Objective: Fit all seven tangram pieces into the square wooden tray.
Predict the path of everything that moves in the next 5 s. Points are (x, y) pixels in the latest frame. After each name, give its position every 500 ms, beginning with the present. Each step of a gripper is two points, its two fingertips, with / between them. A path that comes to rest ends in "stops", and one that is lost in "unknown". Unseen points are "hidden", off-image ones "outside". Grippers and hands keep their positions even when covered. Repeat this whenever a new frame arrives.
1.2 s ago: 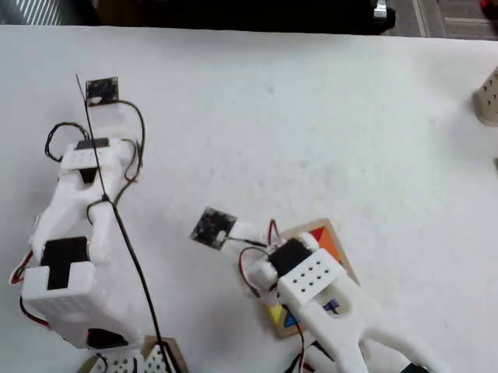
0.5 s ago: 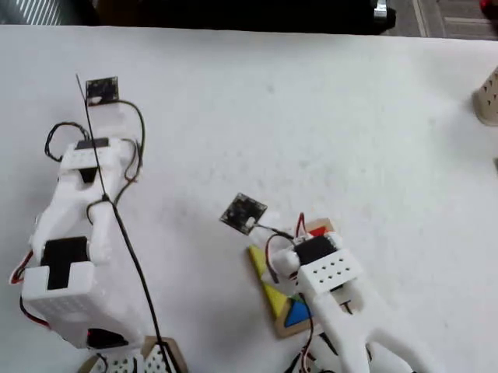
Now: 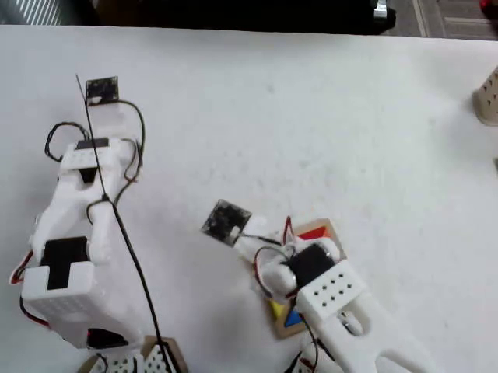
left gripper: (119, 168)/(110, 169) (119, 168)/(110, 169) (119, 168)/(110, 169) (119, 168)/(110, 169) (120, 179)/(110, 180) (122, 205)/(112, 205) (123, 232)/(114, 232) (123, 253)/(114, 253) (125, 263)/(115, 263) (125, 265)/(116, 265) (125, 267)/(116, 267)
right gripper: (289, 262)/(284, 270) (291, 272)/(286, 279) (308, 268)/(300, 275) (328, 262)/(318, 267) (340, 254)/(328, 258) (338, 245)/(326, 249) (336, 240)/(324, 243) (336, 249)/(324, 253) (335, 257)/(324, 260) stops

